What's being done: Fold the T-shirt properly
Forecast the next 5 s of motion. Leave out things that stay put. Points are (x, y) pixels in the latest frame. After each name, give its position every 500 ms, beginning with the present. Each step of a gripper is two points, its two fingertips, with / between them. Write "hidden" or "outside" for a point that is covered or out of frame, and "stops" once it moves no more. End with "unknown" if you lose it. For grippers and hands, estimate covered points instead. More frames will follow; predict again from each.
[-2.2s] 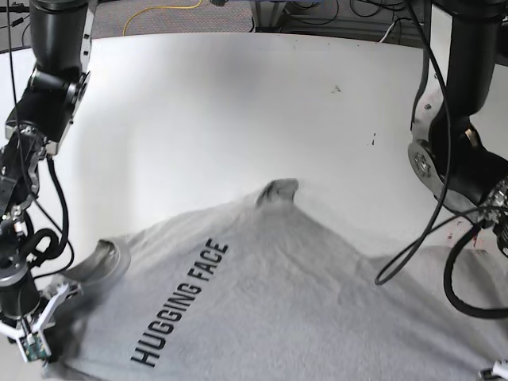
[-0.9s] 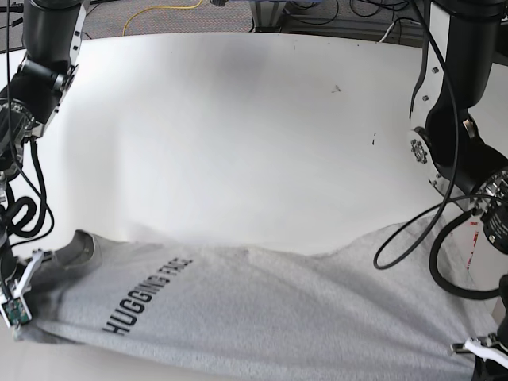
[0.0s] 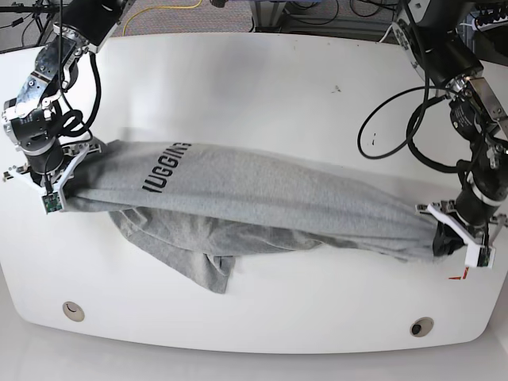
grey T-shirt: (234, 207) (248, 190) (255, 177) (261, 165) (266, 155) (267, 152) (268, 149) (268, 148) (268, 148) (267, 148) (257, 142)
robot's left gripper: (440, 255)/(438, 255) (443, 191)/(442, 191) (438, 140)/(437, 140) (442, 125)/(440, 125) (446, 119)/(443, 118) (456, 114)/(433, 110) (472, 149)/(450, 146) (443, 154)/(428, 151) (432, 124)/(426, 123) (425, 96)/(419, 95) (420, 93)/(414, 91)
robot's right gripper: (63, 193)/(62, 193) (80, 154)/(79, 155) (90, 120)/(89, 120) (98, 96)/(97, 96) (111, 84)/(97, 88) (126, 74)/(91, 84) (109, 86)/(76, 91) (116, 126)/(91, 128) (122, 98)/(116, 99) (124, 94)/(117, 94) (107, 82)/(101, 82)

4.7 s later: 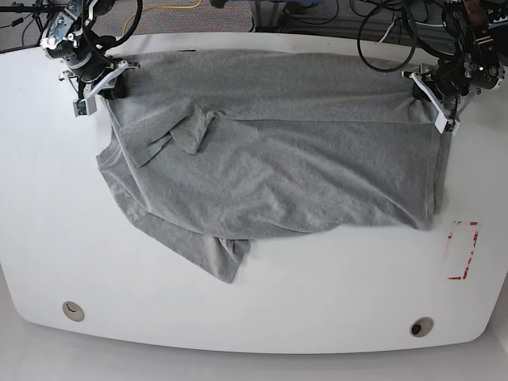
grey T-shirt: (266, 149) (250, 136) (237, 125) stops
robot's left gripper: (424, 99)/(417, 98) (409, 88)/(403, 86) (422, 95)/(416, 93) (437, 101)/(430, 99) (436, 101)/(430, 99) (437, 105)/(430, 103) (438, 111)/(431, 109) (435, 112)/(428, 109) (435, 111)/(428, 109) (435, 112)/(428, 109) (429, 110)/(422, 108)
robot's right gripper: (117, 91)/(111, 91) (97, 70)/(90, 71) (95, 97)/(68, 101) (107, 113)/(72, 119) (118, 122)/(85, 126) (119, 111)/(94, 113) (109, 117)/(106, 117) (107, 143)/(104, 143) (115, 138)/(93, 141) (98, 99)/(96, 100) (114, 95)/(108, 96)

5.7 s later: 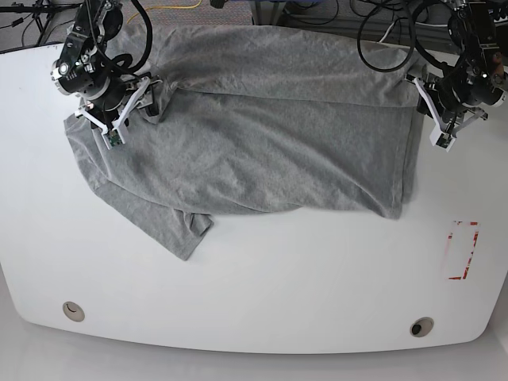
grey T-shirt: (237, 125) (237, 125) (237, 126) (237, 128) (237, 129) (237, 129) (238, 129) (241, 133) (239, 138) stops
robot's left gripper: (426, 116)/(420, 114) (427, 115)/(420, 112) (427, 115)/(420, 112) (427, 115)/(420, 112) (419, 113)/(413, 110) (391, 98)/(385, 93) (404, 79)/(398, 74) (410, 76)/(404, 71) (403, 78)/(398, 74) (419, 126)/(403, 115) (431, 174)/(413, 163)
robot's right gripper: (152, 115)/(127, 123) (151, 112)/(136, 116) (141, 125)/(140, 125) (160, 138)/(158, 139) (164, 144)/(134, 156) (102, 114)/(81, 117) (88, 74)/(88, 74) (91, 88)/(90, 88) (83, 97)/(82, 97) (81, 133)/(51, 139) (96, 196)/(65, 202)

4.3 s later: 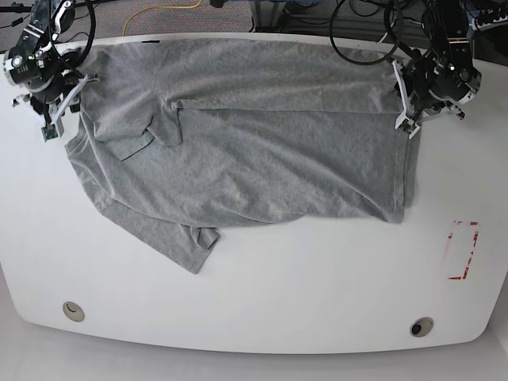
robot's left gripper: (408, 105)/(400, 99) (426, 151)/(409, 139) (458, 211)/(439, 203) (466, 246)/(446, 240) (464, 242)/(444, 237) (462, 235)/(442, 229) (459, 228)/(439, 222) (459, 228)/(439, 222) (459, 228)/(439, 222) (458, 227)/(438, 221) (457, 222)/(437, 216)
robot's right gripper: (76, 112)/(64, 114) (81, 170)/(49, 176) (109, 224)/(80, 229) (123, 230)/(98, 231) (126, 213)/(101, 213) (124, 212)/(100, 212) (110, 212)/(85, 212) (104, 211)/(79, 209) (118, 209)/(93, 206) (118, 211)/(99, 208) (122, 214)/(118, 213)

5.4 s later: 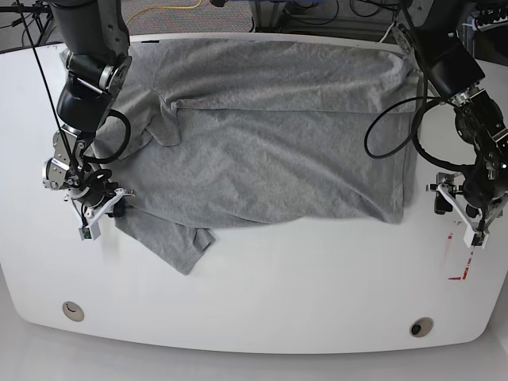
grey T-shirt: (237, 138) (237, 138) (237, 138) (236, 139) (236, 145) (236, 152) (236, 152) (239, 156) (241, 164) (239, 162) (233, 153)
robot's left gripper: (463, 217)/(437, 213) (442, 217)/(414, 221) (419, 212)/(393, 219) (389, 218)/(376, 220) (384, 230)/(381, 230) (390, 236)/(387, 236) (401, 242)/(398, 241) (403, 254)/(400, 254) (409, 269)/(406, 269) (413, 267)/(410, 266) (423, 247)/(420, 246)
robot's right gripper: (119, 215)/(118, 215) (118, 218)/(116, 218) (119, 215)/(117, 215) (116, 219)/(114, 219) (108, 226)/(106, 226) (103, 225)/(101, 226) (91, 221)/(89, 221) (93, 208)/(91, 209) (92, 213)/(90, 214) (81, 213)/(78, 214) (74, 189)/(71, 190)

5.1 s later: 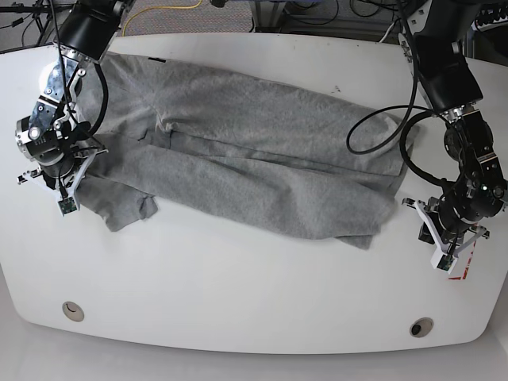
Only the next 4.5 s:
robot's left gripper: (424, 242)/(421, 241) (425, 225)/(421, 224) (414, 236)/(387, 235) (395, 222)/(370, 223) (388, 226)/(364, 227) (382, 223)/(358, 223) (372, 221)/(353, 218) (362, 218)/(359, 218) (363, 222)/(362, 222) (366, 226)/(364, 226)
robot's right gripper: (76, 186)/(73, 187) (93, 169)/(91, 170) stops

